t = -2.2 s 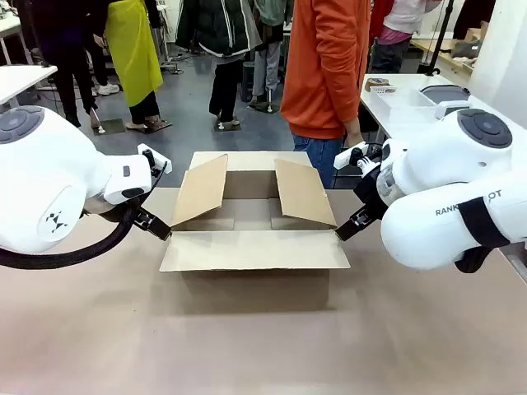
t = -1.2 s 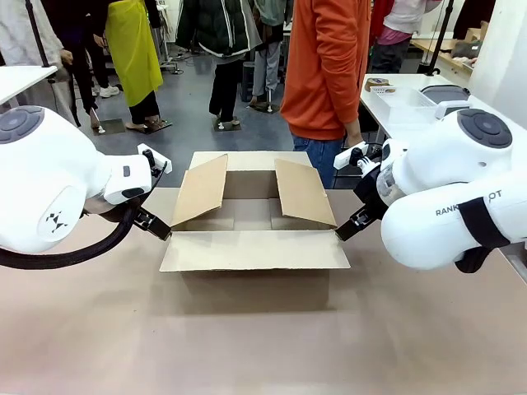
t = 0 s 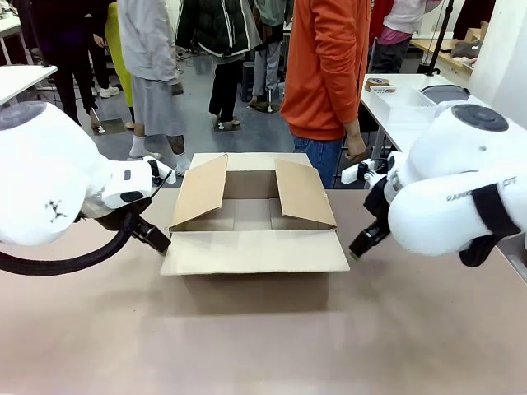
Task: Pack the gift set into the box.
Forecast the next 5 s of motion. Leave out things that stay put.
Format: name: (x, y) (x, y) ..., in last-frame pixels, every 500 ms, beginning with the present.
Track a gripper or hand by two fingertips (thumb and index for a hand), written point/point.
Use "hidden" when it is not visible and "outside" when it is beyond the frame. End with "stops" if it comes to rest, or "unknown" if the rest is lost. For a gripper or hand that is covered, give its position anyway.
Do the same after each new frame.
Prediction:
black pen: hidden hidden hidden (452, 130) (445, 119) (428, 86) hidden hidden hidden hidden hidden
hand on the left: (365, 153)/(358, 161) (398, 138)/(397, 143) (431, 123)/(436, 124) (454, 118)/(462, 117) (454, 119)/(459, 119) (424, 86)/(426, 93) (404, 93)/(404, 100) (404, 89)/(406, 96) outside (427, 92)/(428, 100) (415, 90)/(416, 98)
robot's left gripper: (163, 254)/(136, 235) (79, 187)/(57, 186) outside outside outside (156, 156)/(134, 159) (157, 151)/(135, 155) (230, 154)/(198, 150) (236, 155)/(201, 154) (236, 177)/(200, 173) (228, 186)/(192, 183)
robot's right gripper: (385, 239)/(358, 257) (445, 211)/(418, 202) outside outside outside/(520, 170) (384, 157)/(348, 150) (393, 156)/(358, 147) (353, 175)/(316, 175) (339, 187)/(301, 186) stops

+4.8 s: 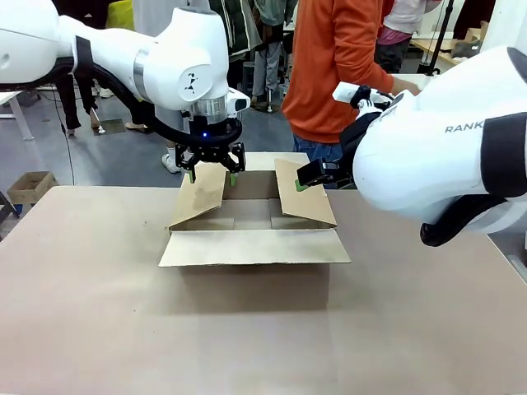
hand on the left: (422, 89)/(423, 97) (403, 92)/(406, 100) outside outside (445, 71)/(450, 77) outside outside outside outside outside outside
robot's left gripper: (231, 184)/(195, 181) (222, 188)/(185, 183) (216, 178)/(178, 173) (180, 163)/(140, 160) (157, 174)/(118, 177) (149, 181)/(113, 188) stops
robot's right gripper: (337, 185)/(299, 185) (337, 185)/(299, 185) (337, 185)/(299, 185) (337, 185)/(299, 185) (337, 185)/(299, 185) (337, 185)/(299, 185) (337, 186)/(299, 189) (330, 171)/(290, 179) (310, 169)/(274, 183) (292, 187)/(257, 202) (313, 187)/(281, 206)

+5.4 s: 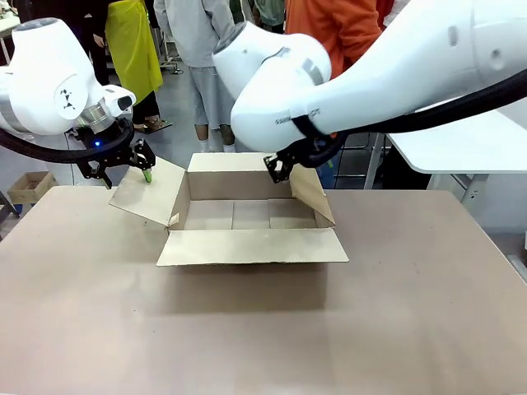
white plastic basket: hidden hidden hidden hidden (380, 99) (374, 114) (358, 113) (314, 109) (287, 119) (281, 133) (275, 147)
gray zippered pouch: hidden hidden hidden hidden hidden hidden (357, 99) (324, 102) (300, 113) (294, 128) (289, 143)
small white box: hidden hidden hidden hidden (365, 88) (361, 103) (345, 108) (297, 102) (267, 110) (261, 125) (254, 141)
hand on the left: outside outside outside outside (359, 84)/(364, 98) (348, 99)/(355, 114) (327, 98)/(333, 114) (275, 88)/(272, 105) (241, 91)/(233, 108) (231, 102)/(223, 118) (221, 112)/(213, 129)
hand on the right: outside outside outside outside outside outside outside (338, 98)/(343, 112) (336, 104)/(342, 118) (333, 114)/(338, 127) (330, 124)/(335, 136)
robot's right gripper: (330, 167)/(296, 185) (376, 161)/(337, 174) (391, 197)/(351, 193) (392, 189)/(352, 188) stops

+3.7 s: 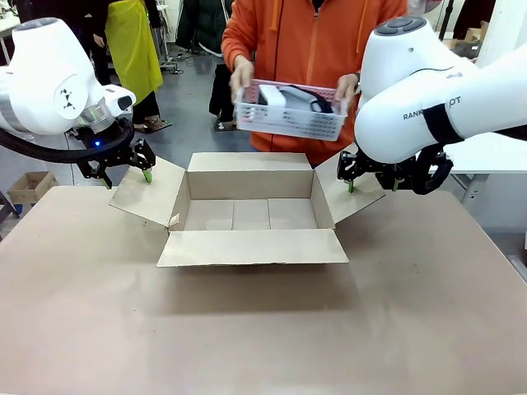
white plastic basket: (291, 110) (285, 124) (279, 138) (273, 153) (267, 167) (261, 181) (255, 195) (249, 209) stops
gray zippered pouch: (303, 104) (297, 119) (292, 134) (286, 149) (281, 164) (275, 179) (270, 194) (264, 209) stops
small white box: (271, 100) (265, 116) (258, 131) (252, 147) (246, 162) (239, 178) (233, 194) (226, 209) stops
hand on the left: (247, 85)/(239, 101) (237, 95)/(229, 112) (227, 106)/(219, 122) (217, 117)/(209, 133) (208, 127)/(200, 144) (198, 138)/(190, 154) (188, 148)/(180, 165) (178, 159)/(170, 175) (185, 160)/(183, 180) (192, 160)/(196, 184) (198, 186)/(196, 203)
hand on the right: (338, 98)/(343, 112) (335, 108)/(340, 121) (331, 118)/(337, 131) (328, 128)/(334, 140) (325, 138)/(331, 150) (322, 148)/(328, 159) (319, 158)/(325, 168) (316, 168)/(322, 178) (313, 168)/(319, 181) (310, 168)/(315, 184) (295, 170)/(302, 184)
robot's left gripper: (148, 179)/(110, 185) (148, 179)/(110, 185) (148, 179)/(110, 185) (148, 179)/(110, 185) (153, 175)/(117, 184) (61, 131)/(58, 164) (50, 148)/(64, 190) (31, 138)/(47, 180) (34, 141)/(49, 183) stops
robot's right gripper: (393, 189)/(353, 188) (393, 189)/(353, 188) (393, 189)/(353, 188) (393, 189)/(353, 188) (386, 187)/(347, 182) (389, 175)/(352, 161) (389, 175)/(352, 161) (389, 170)/(355, 150) (427, 157)/(413, 122) (434, 163)/(426, 125) (435, 159)/(426, 120)

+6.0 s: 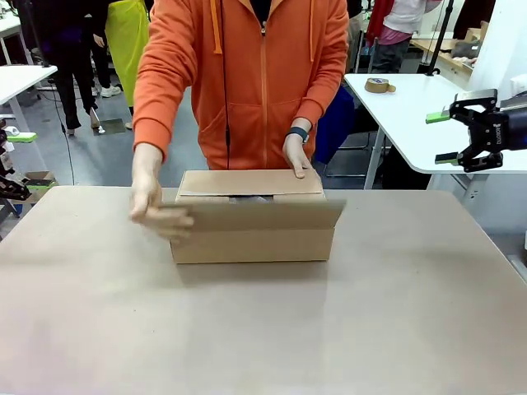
brown cardboard box: (252, 215) (252, 217) (265, 237) (260, 238) (254, 238) stops
hand on the left: (136, 218)/(193, 214) (203, 207)/(200, 243) (223, 187)/(193, 207) (225, 185)/(194, 202) (227, 183)/(195, 197) stops
hand on the right: (301, 176)/(315, 176) (255, 173)/(273, 177) (301, 207)/(317, 211) (296, 196)/(312, 207) (290, 186)/(306, 204) (287, 182)/(304, 202) stops
robot's left gripper: (34, 141)/(49, 183) (34, 141)/(49, 183) (34, 141)/(49, 183) (34, 141)/(49, 183) (34, 141)/(49, 183) (155, 169)/(159, 198) (174, 182)/(177, 206) (183, 175)/(200, 171) (174, 175)/(187, 151) (197, 195)/(207, 164) (217, 219)/(221, 190)
robot's right gripper: (435, 159)/(426, 121) (435, 159)/(426, 121) (435, 159)/(426, 121) (435, 159)/(426, 121) (435, 159)/(426, 121) (302, 176)/(289, 150) (280, 185)/(267, 166) (285, 147)/(287, 152) (288, 185)/(286, 202) (276, 194)/(278, 216) (274, 204)/(276, 227)

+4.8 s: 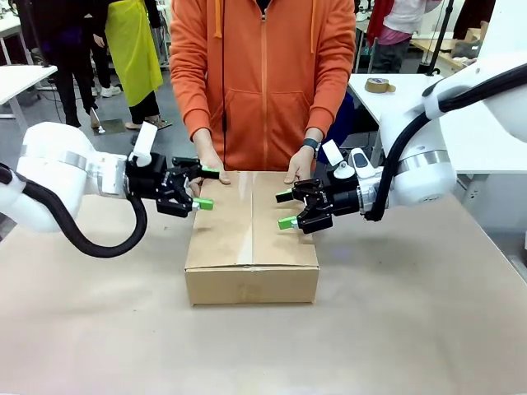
brown tape roll: (377, 85) (377, 85) (377, 85) (377, 85) (377, 85) (377, 85) (381, 84) (328, 103) (296, 116) (278, 114) (264, 131)
hand on the left: (228, 183)/(195, 195) (228, 183)/(195, 195) (227, 183)/(196, 194) (227, 171)/(215, 177) (240, 174)/(229, 181) (284, 168)/(273, 173) (336, 136)/(327, 144) (308, 125)/(305, 132) (279, 127)/(278, 132) (264, 112)/(255, 118) (265, 221)/(249, 229)
hand on the right: (287, 182)/(304, 201) (287, 182)/(304, 201) (288, 182)/(304, 200) (297, 168)/(303, 175) (320, 159)/(327, 165) (349, 103)/(362, 104) (377, 78)/(391, 72) (329, 88)/(339, 95) (293, 97)/(305, 111) (278, 90)/(287, 113) (260, 114)/(273, 131)
robot's left gripper: (213, 203)/(219, 173) (221, 225)/(225, 197) stops

